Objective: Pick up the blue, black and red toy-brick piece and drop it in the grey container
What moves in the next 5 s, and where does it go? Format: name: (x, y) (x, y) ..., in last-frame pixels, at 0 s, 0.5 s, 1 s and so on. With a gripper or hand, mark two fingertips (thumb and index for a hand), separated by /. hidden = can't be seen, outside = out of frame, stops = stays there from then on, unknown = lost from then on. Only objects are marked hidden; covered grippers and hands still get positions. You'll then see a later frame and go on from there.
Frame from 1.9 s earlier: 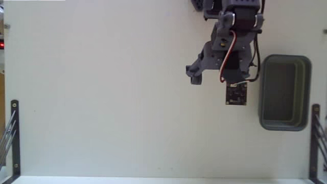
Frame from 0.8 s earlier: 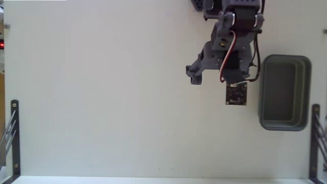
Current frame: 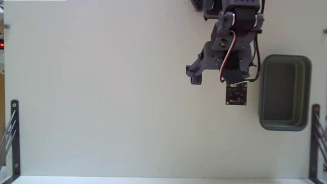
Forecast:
blue, black and red toy-brick piece: hidden (144, 3) (173, 83) stops
hand: outside (153, 2)/(133, 13) (180, 77)/(169, 94) outside outside outside outside outside outside outside outside

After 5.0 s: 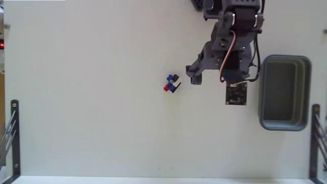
gripper: (224, 80)/(223, 39) (224, 80)/(223, 39) (224, 80)/(223, 39) (224, 80)/(223, 39) (224, 80)/(223, 39) (224, 80)/(223, 39) (224, 80)/(223, 39) (224, 80)/(223, 39) (224, 80)/(223, 39) (212, 79)/(217, 39) (197, 76)/(210, 38)

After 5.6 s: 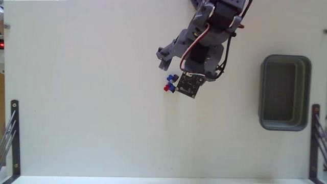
gripper: (189, 73)/(206, 37) (189, 73)/(206, 37) (188, 73)/(205, 37) (183, 83)/(201, 47) (180, 92)/(197, 54) (179, 94)/(196, 57) (178, 93)/(195, 57) stops

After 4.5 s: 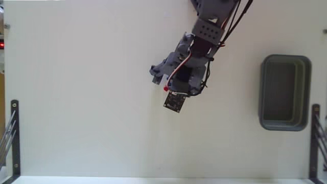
gripper: (177, 91)/(193, 58) (177, 91)/(193, 58) (177, 91)/(192, 59) (177, 92)/(192, 60) (176, 92)/(191, 62) (176, 92)/(190, 64) (176, 93)/(189, 66) (176, 93)/(188, 68) (176, 93)/(187, 70) (176, 93)/(186, 72) (176, 94)/(185, 74)

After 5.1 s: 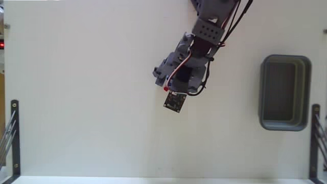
gripper: (175, 94)/(185, 75) (175, 94)/(184, 77) (175, 94)/(183, 78) (175, 94)/(182, 81) (175, 94)/(181, 83) (175, 94)/(180, 84) (175, 94)/(180, 85) stops

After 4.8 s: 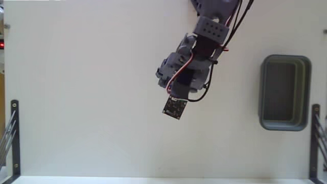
blue, black and red toy-brick piece: (174, 85) (175, 89) (175, 92) (181, 96) (190, 100) (212, 105) (243, 107) (269, 102) (285, 98) (288, 97) (280, 87)
gripper: (177, 94)/(181, 85) (178, 97)/(182, 88) (178, 99)/(183, 89) (179, 100)/(184, 90) (195, 107)/(198, 96) (222, 115)/(222, 104) (254, 117)/(251, 106) (285, 111)/(280, 100) (304, 104)/(296, 94) (307, 103)/(299, 94) (307, 103)/(291, 83)

